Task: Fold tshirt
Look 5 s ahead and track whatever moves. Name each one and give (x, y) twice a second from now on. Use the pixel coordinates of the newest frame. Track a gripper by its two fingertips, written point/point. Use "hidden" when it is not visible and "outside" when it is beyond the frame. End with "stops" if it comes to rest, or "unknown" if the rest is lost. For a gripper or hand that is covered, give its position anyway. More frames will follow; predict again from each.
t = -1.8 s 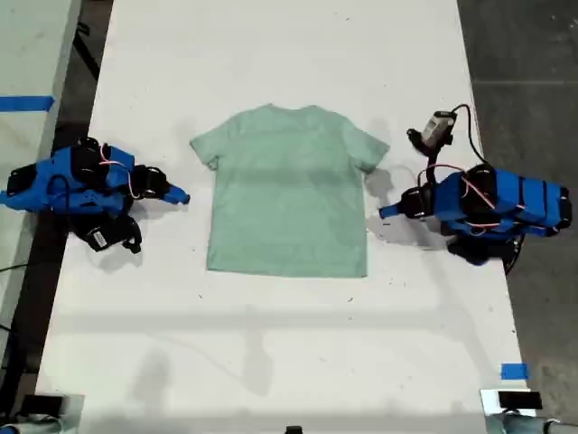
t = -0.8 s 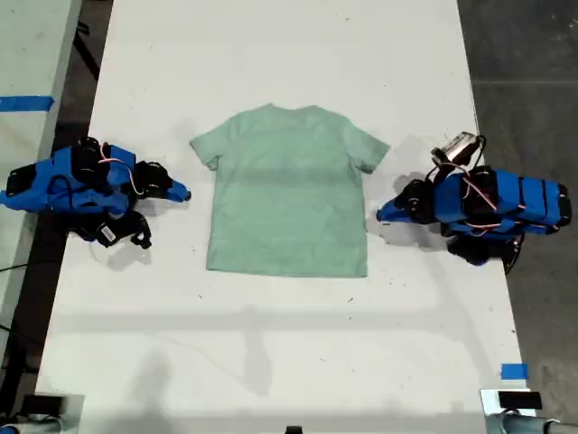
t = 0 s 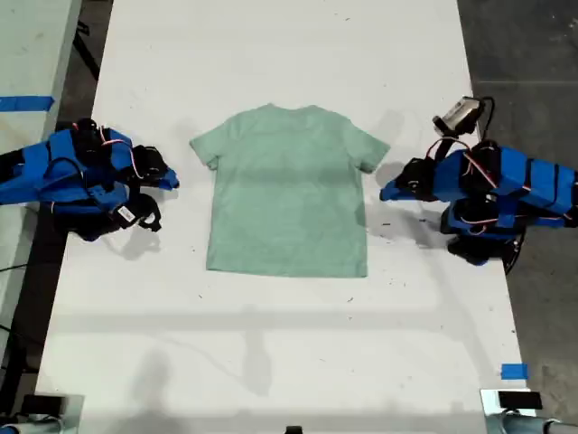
left gripper: (178, 184)/(174, 188) (178, 153)/(174, 157) (178, 130)/(173, 134) (179, 131)/(173, 135) (179, 132)/(174, 136) (180, 132)/(174, 136) (180, 132)/(174, 136) (180, 132)/(174, 136) (180, 134)/(175, 137) (181, 135)/(176, 138) (210, 124)/(179, 129)
right gripper: (380, 193)/(382, 199) (385, 154)/(388, 159) (391, 118)/(394, 123) (374, 111)/(400, 118) (367, 134)/(397, 138) (359, 147)/(384, 149) (374, 148)/(381, 149) (355, 131)/(359, 133) (316, 151)/(320, 152) (298, 140)/(322, 143) (329, 139)/(353, 142)

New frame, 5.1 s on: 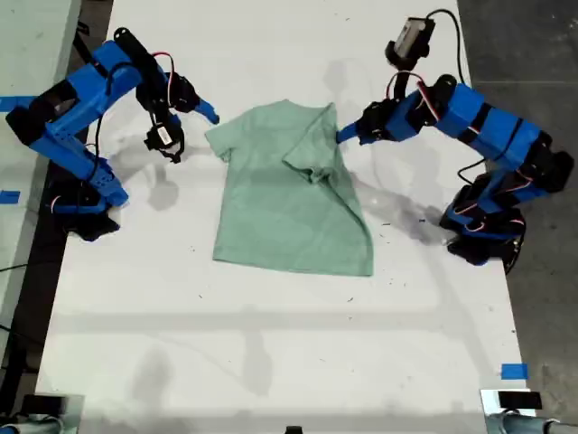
mint green t-shirt: (288, 190) (288, 190) (288, 190) (281, 185) (278, 183) (280, 184) stops
left gripper: (218, 121)/(180, 127) (232, 128)/(197, 136) (231, 139)/(211, 143) (224, 135)/(217, 137) (232, 119)/(227, 122) (271, 143)/(267, 145) (254, 153)/(246, 153) (220, 157)/(208, 154) (218, 179)/(202, 175) stops
right gripper: (338, 139)/(360, 143) (342, 144)/(364, 148) (346, 150)/(366, 154) (352, 154)/(370, 158) (356, 155)/(373, 160) (358, 158)/(374, 162) (365, 166)/(375, 171) (373, 176)/(377, 182) (345, 198)/(370, 193) (343, 226)/(368, 218) (357, 222)/(365, 221)

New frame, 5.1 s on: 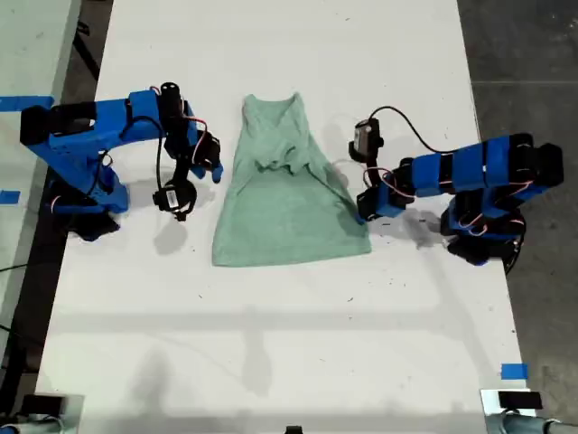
mint green t-shirt: (284, 186) (288, 188) (281, 188) (279, 188) (279, 188) (279, 188) (279, 188) (275, 187) (266, 189) (272, 187) (275, 186)
left gripper: (218, 181)/(201, 177) (218, 182)/(201, 177) (218, 182)/(201, 177) (218, 182)/(201, 177) (225, 192)/(208, 187) (236, 206)/(217, 201) (242, 221)/(223, 216) (234, 220)/(228, 218) (225, 206)/(220, 205) (259, 213)/(255, 212) (279, 212)/(250, 210)
right gripper: (359, 222)/(364, 222) (348, 207)/(351, 210) (305, 216)/(310, 219) (280, 223)/(306, 223) (286, 218)/(313, 218) (294, 214)/(320, 213) (301, 212)/(328, 211) (302, 213)/(329, 212) stops

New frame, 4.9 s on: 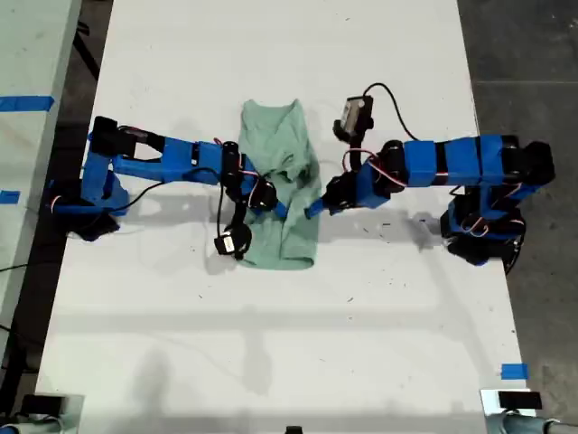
mint green t-shirt: (275, 186) (271, 185) (271, 185) (271, 185) (271, 185) (270, 183) (269, 192) (270, 193) (273, 166) (269, 151) (269, 151)
left gripper: (284, 216)/(256, 214) (256, 197)/(226, 193) (228, 205)/(198, 202) (251, 232)/(219, 226) (251, 244)/(227, 239) (243, 245)/(238, 243) (245, 243)/(239, 242) (249, 222)/(243, 223) (256, 146)/(250, 146) (258, 134)/(229, 134) (238, 111)/(207, 108)
right gripper: (305, 214)/(331, 213) (305, 213)/(331, 212) (309, 212)/(334, 212) (290, 235)/(317, 231) (279, 248)/(301, 245) (288, 250)/(293, 250) (301, 248)/(305, 250) (304, 225)/(307, 229) (309, 140)/(312, 144) (302, 151)/(327, 145) (344, 133)/(366, 135)

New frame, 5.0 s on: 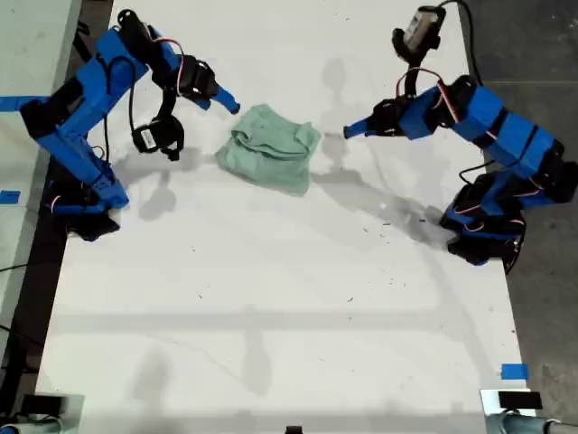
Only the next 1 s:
left gripper: (238, 111)/(207, 108) (213, 144)/(195, 144) (188, 176)/(183, 180)
right gripper: (344, 133)/(366, 135) (360, 163)/(373, 166) (376, 194)/(380, 198)

